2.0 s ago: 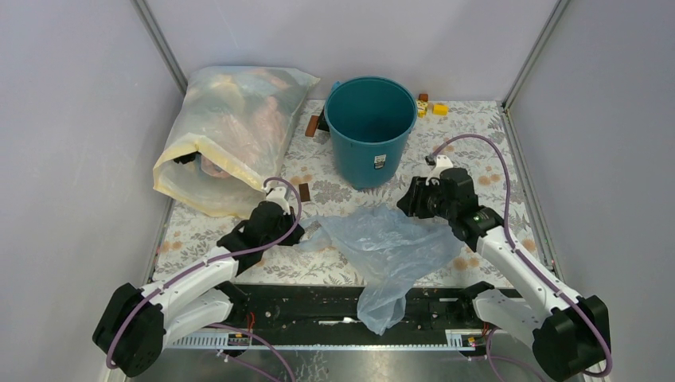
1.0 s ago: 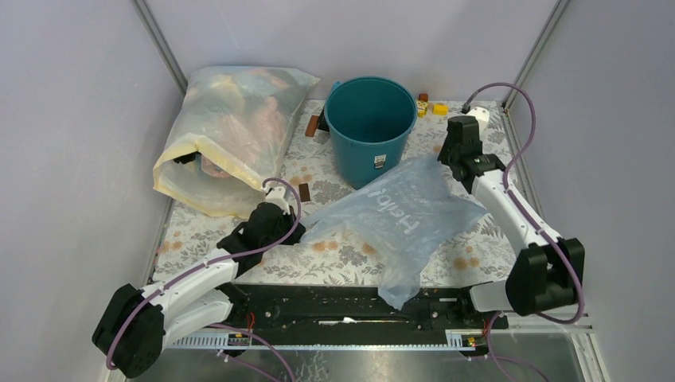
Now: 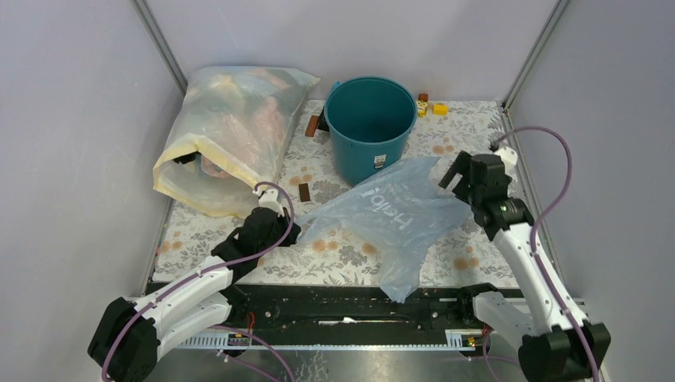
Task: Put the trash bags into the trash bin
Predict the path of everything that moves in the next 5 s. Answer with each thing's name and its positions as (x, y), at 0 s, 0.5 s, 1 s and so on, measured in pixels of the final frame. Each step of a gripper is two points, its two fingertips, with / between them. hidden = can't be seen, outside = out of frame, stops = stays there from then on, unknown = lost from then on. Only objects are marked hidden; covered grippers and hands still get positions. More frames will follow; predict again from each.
light blue plastic trash bag: (394, 216) (392, 216) (389, 215) (397, 202) (413, 159) (377, 128) (350, 116) stops
robot's left gripper: (299, 227)/(299, 227) (299, 228)/(299, 228) (302, 229)/(302, 229) (324, 212)/(324, 212) (324, 176)/(324, 176) (321, 149)/(321, 149) (318, 134)/(318, 134) (321, 125)/(321, 125) (320, 121)/(320, 121) (320, 119)/(320, 119) (319, 114)/(319, 114)
robot's right gripper: (447, 176)/(474, 192) (431, 201)/(455, 217) (439, 212)/(439, 212) (446, 179)/(446, 179) (455, 114)/(455, 114) (411, 89)/(411, 89) (365, 105)/(365, 105) (364, 107)/(378, 108) (379, 66)/(407, 57) (339, 87)/(365, 67) (362, 77)/(362, 77)

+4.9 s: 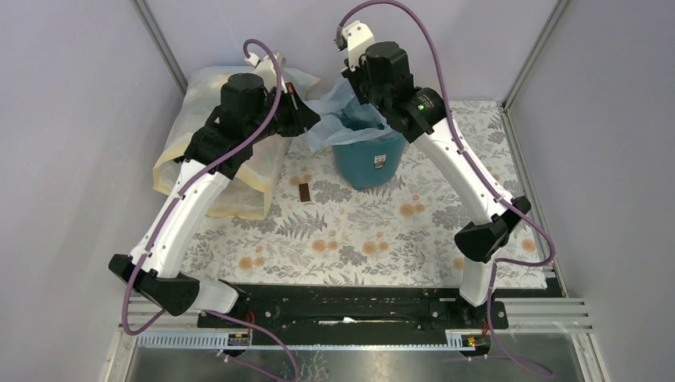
light blue plastic trash bag: (351, 116) (363, 112) (372, 107) (378, 102) (369, 109) (362, 117) (361, 130) (361, 128) (362, 129) (359, 129) (347, 125)
robot's left gripper: (318, 116)/(318, 116) (333, 106)/(333, 106) (354, 77)/(354, 77) (361, 90)/(361, 90) (314, 99)/(314, 99) (300, 139)/(300, 139) (291, 166)/(291, 166) (290, 143)/(290, 143) (300, 141)/(301, 140) (298, 139)/(298, 139) (301, 128)/(301, 128)
robot's right gripper: (358, 78)/(358, 78) (407, 90)/(407, 90) (420, 86)/(420, 86) (442, 86)/(442, 86) (453, 113)/(453, 113) (466, 122)/(466, 122) (463, 139)/(463, 139) (446, 128)/(452, 129) (440, 133)/(456, 135) (415, 136)/(435, 127) (373, 142)/(386, 125)

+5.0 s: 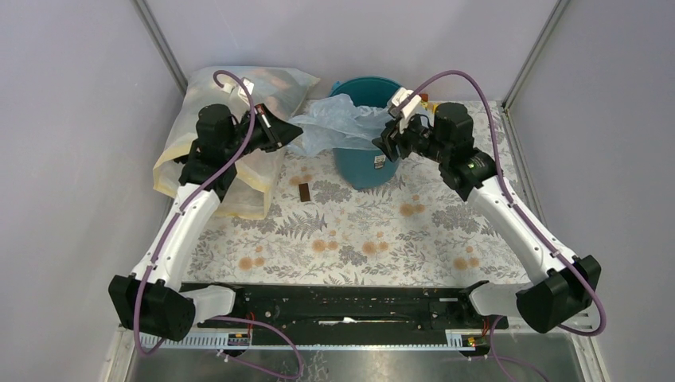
light blue plastic trash bag: (346, 125) (343, 123) (347, 121) (354, 115) (364, 111) (371, 109) (375, 109) (374, 112) stops
robot's left gripper: (301, 128)/(301, 128) (303, 125)/(303, 125) (303, 124)/(303, 124) (307, 121)/(307, 121) (316, 126)/(316, 126) (321, 121)/(322, 120) (327, 121)/(327, 121) (328, 139)/(328, 139) (326, 134)/(326, 134) (324, 131)/(324, 131) (318, 143)/(318, 143)
robot's right gripper: (372, 141)/(385, 125) (368, 141)/(380, 124) (380, 111)/(384, 108) (376, 86)/(376, 86) (378, 71)/(378, 71) (386, 72)/(386, 72) (395, 80)/(395, 80) (398, 100)/(405, 102) (439, 55)/(458, 59) (420, 96)/(425, 97) (438, 124)/(438, 124)

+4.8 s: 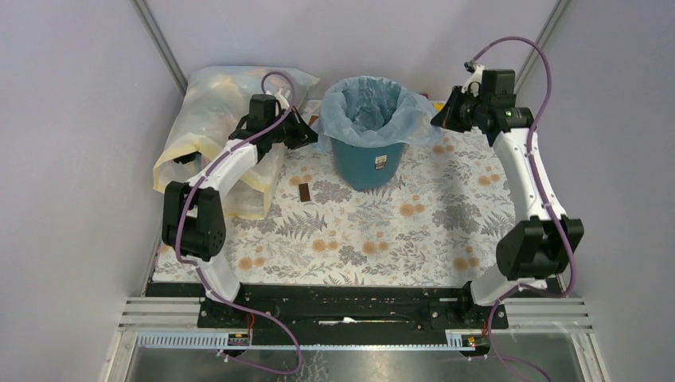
light blue plastic trash bag: (374, 113) (370, 118) stops
robot's left gripper: (320, 137)/(320, 137) (320, 151)/(320, 151) (323, 157)/(323, 157) (324, 158)/(324, 158) (329, 164)/(329, 164) (316, 165)/(325, 161) (297, 146)/(311, 139) (297, 150)/(311, 144) (303, 154)/(316, 149) (315, 162)/(328, 157) (322, 161)/(335, 157)
robot's right gripper: (433, 121)/(433, 121) (429, 146)/(429, 146) (419, 153)/(419, 153) (408, 160)/(408, 160) (407, 165)/(407, 165) (411, 161)/(422, 165) (433, 114)/(447, 118) (382, 99)/(382, 99) (362, 134)/(362, 134) (365, 158)/(365, 158) (365, 170)/(365, 170)

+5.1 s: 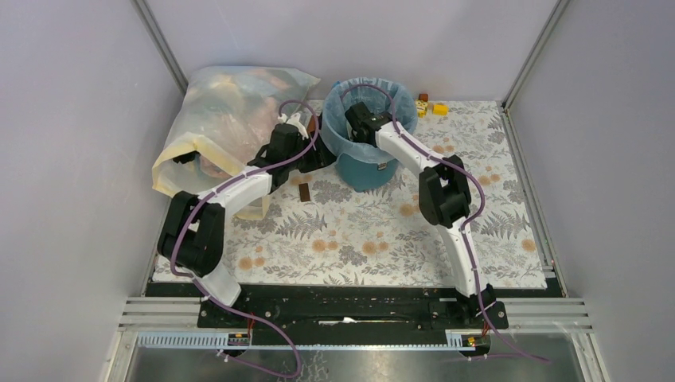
robot's left gripper: (323, 161)/(336, 158) (325, 162)/(338, 159) (327, 158)/(340, 155) (329, 158)/(342, 154) (328, 162)/(341, 158) (313, 151)/(329, 146) (291, 170)/(313, 167) (286, 183)/(311, 181) (285, 187)/(311, 189) (284, 187)/(310, 189) (256, 184)/(284, 183)
robot's right gripper: (365, 172)/(365, 172) (365, 174)/(365, 174) (367, 170)/(367, 170) (371, 167)/(371, 167) (378, 141)/(380, 140) (389, 111)/(405, 107) (416, 135)/(452, 133) (439, 187)/(470, 193) (449, 189)/(479, 195) (448, 185)/(477, 191) (448, 185)/(476, 191)

